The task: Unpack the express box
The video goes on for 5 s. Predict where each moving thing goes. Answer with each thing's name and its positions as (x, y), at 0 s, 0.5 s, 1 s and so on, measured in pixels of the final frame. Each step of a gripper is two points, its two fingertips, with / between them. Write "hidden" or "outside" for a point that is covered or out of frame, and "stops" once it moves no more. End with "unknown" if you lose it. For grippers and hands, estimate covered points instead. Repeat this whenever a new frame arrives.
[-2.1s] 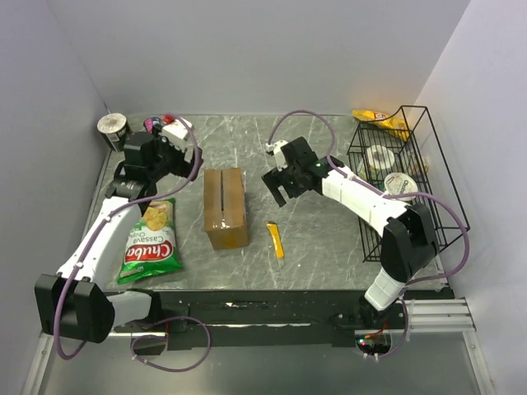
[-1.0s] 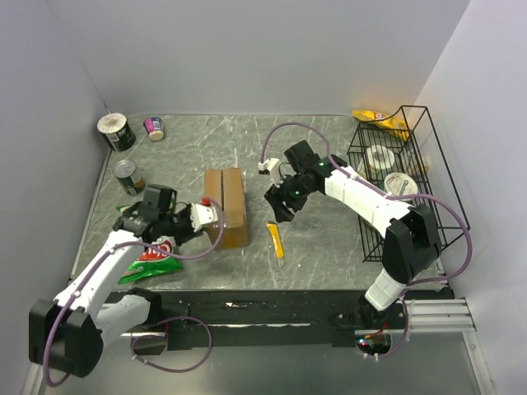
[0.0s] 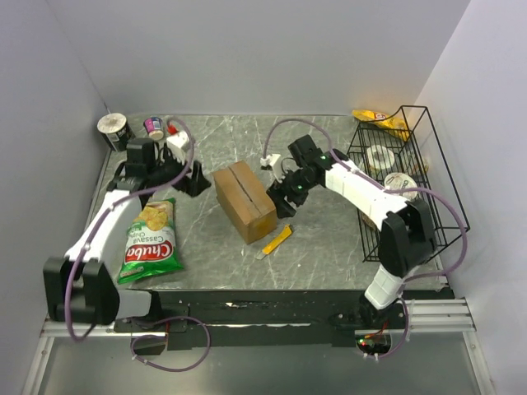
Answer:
brown cardboard box: (245, 202) (225, 185) (216, 178) (216, 180) (215, 185) stops
yellow utility knife: (275, 242) (275, 242) (275, 242) (275, 242) (275, 242) (275, 242) (275, 242) (275, 242) (276, 210) (277, 175) (278, 175)
robot's left gripper: (192, 170)/(211, 183) (197, 172)/(213, 174) (176, 153)/(198, 155) (182, 162)/(199, 160) (176, 186)/(195, 182) (153, 175)/(178, 175) (145, 171)/(173, 175) (154, 166)/(179, 172) (213, 147)/(230, 174) (255, 150)/(259, 180) (273, 167)/(272, 184)
robot's right gripper: (278, 217)/(287, 202) (251, 196)/(258, 181) (251, 182)/(259, 166) (250, 176)/(259, 159) (252, 175)/(262, 159) (293, 224)/(293, 204) (284, 239)/(278, 223) (287, 239)/(284, 234) (306, 204)/(306, 198) (290, 183)/(291, 178) (287, 185)/(288, 180)

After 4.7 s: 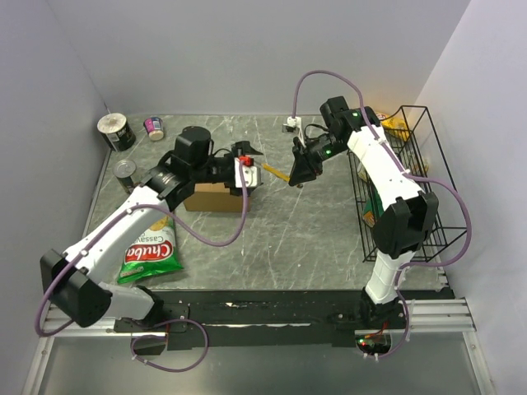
yellow utility knife: (278, 173) (279, 177) (278, 178) (271, 147) (270, 135) (271, 137) (273, 137) (274, 137) stops
robot's left gripper: (263, 155)/(263, 182) (273, 170)/(272, 178) (268, 180)/(268, 180) (256, 147)/(256, 147) (261, 138)/(262, 138) (264, 140)/(264, 140) (264, 141)/(264, 147) (264, 151)/(264, 155) (265, 154)/(265, 156) (265, 153)/(265, 153) (266, 146)/(266, 147)
robot's right gripper: (289, 184)/(289, 179) (287, 185)/(288, 181) (288, 182)/(288, 182) (313, 166)/(326, 150) (295, 143)/(299, 129) (283, 142)/(283, 133) (280, 139)/(280, 138) (281, 139)/(282, 137) (281, 139)/(281, 138) (279, 140)/(280, 139) (280, 148)/(283, 134)

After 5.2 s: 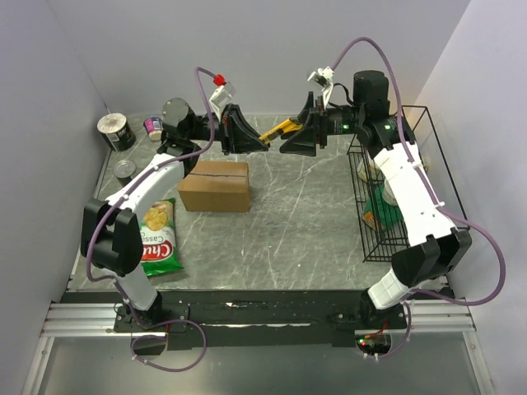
brown cardboard box: (214, 185) (214, 185) (214, 185) (214, 185) (214, 185) (214, 185) (214, 185) (214, 185) (218, 187) (244, 199) (245, 199)
yellow utility knife: (277, 132) (277, 132) (277, 128) (277, 125) (277, 120) (280, 112) (289, 120) (278, 110) (274, 112) (276, 126) (260, 127)
robot's left gripper: (269, 147)/(269, 147) (273, 146)/(272, 146) (274, 142)/(274, 143) (274, 142)/(274, 142) (274, 138)/(274, 139) (269, 127)/(269, 135) (200, 122)/(210, 129) (169, 155)/(182, 154) (192, 159)/(201, 158) (225, 165)/(237, 165) (195, 158)/(211, 159)
robot's right gripper: (278, 149)/(279, 136) (271, 150)/(272, 139) (270, 142)/(271, 135) (269, 137)/(269, 132) (267, 130)/(268, 126) (275, 113)/(276, 111) (288, 126)/(290, 123) (272, 112)/(274, 109) (270, 113)/(272, 111) (275, 128)/(277, 125) (256, 127)/(258, 123)

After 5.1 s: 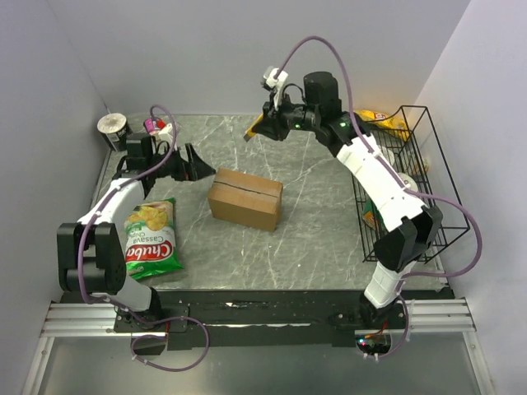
brown cardboard box: (245, 199) (245, 199) (256, 201) (263, 202) stops
yellow utility knife: (256, 127) (226, 143) (224, 159) (232, 167) (237, 172) (237, 172) (236, 173) (236, 174) stops
robot's left gripper: (199, 169)/(214, 170) (204, 188)/(213, 186) (222, 201)/(230, 200) (228, 204)/(235, 203) (230, 204)/(235, 201) stops
robot's right gripper: (252, 129)/(254, 126) (221, 146)/(222, 143) (218, 162)/(219, 159) (230, 153)/(232, 150) (236, 176)/(237, 172) (233, 175)/(234, 171) (232, 179)/(233, 175) (233, 177)/(234, 174) (233, 179)/(234, 176) (234, 178)/(236, 175) (238, 181)/(239, 177)

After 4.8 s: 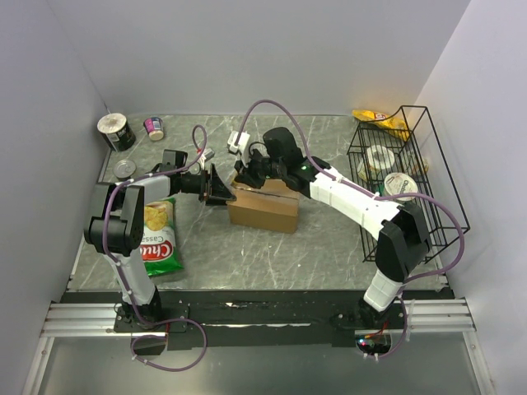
brown cardboard box: (263, 204) (264, 207) (266, 215) (268, 219) (266, 220) (255, 220) (250, 221) (249, 222) (251, 223) (255, 224) (263, 224)
yellow utility knife: (238, 176) (242, 177) (249, 177) (252, 177) (249, 178) (232, 182) (228, 185) (227, 187) (228, 189) (232, 191) (238, 193)
robot's left gripper: (231, 203)/(236, 198) (231, 203)/(236, 198) (232, 201)/(236, 196) (229, 194)/(235, 192) (224, 171)/(230, 178) (198, 176)/(210, 177) (207, 172)/(215, 173) (227, 192)/(226, 195) (225, 196)/(230, 199) (225, 192)/(232, 193) (225, 188)/(233, 189)
robot's right gripper: (236, 179)/(238, 175) (239, 180)/(241, 176) (245, 181)/(247, 177) (248, 181)/(249, 177) (247, 183)/(249, 179) (226, 187)/(227, 183) (224, 192)/(224, 188) (225, 194)/(225, 190) (225, 197)/(225, 193) (231, 197)/(231, 193) (237, 199)/(238, 195)

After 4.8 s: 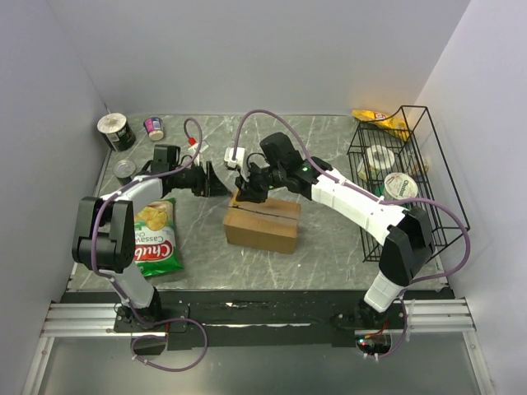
brown cardboard box: (263, 224) (263, 224) (263, 225) (268, 222) (271, 220) (275, 220) (279, 220) (282, 220) (283, 220) (285, 220) (288, 220)
yellow utility knife: (238, 193) (238, 193) (239, 194) (246, 195) (256, 196) (267, 196) (279, 196) (283, 195) (284, 194) (285, 195) (290, 196)
robot's left gripper: (223, 192)/(232, 193) (241, 179)/(247, 184) (246, 199)/(250, 203) (240, 203)/(245, 206) (241, 203)/(245, 206) (241, 203)/(244, 206) (243, 203)/(246, 206) (239, 180)/(247, 197) (258, 195)/(268, 216) (263, 197)/(272, 222) (268, 199)/(273, 226)
robot's right gripper: (237, 199)/(238, 195) (237, 200)/(238, 196) (237, 200)/(238, 196) (244, 203)/(245, 199) (252, 202)/(252, 198) (263, 204)/(263, 201) (276, 204)/(275, 200) (282, 202)/(282, 198) (279, 198)/(279, 195) (280, 203)/(280, 199) (287, 207)/(286, 203)

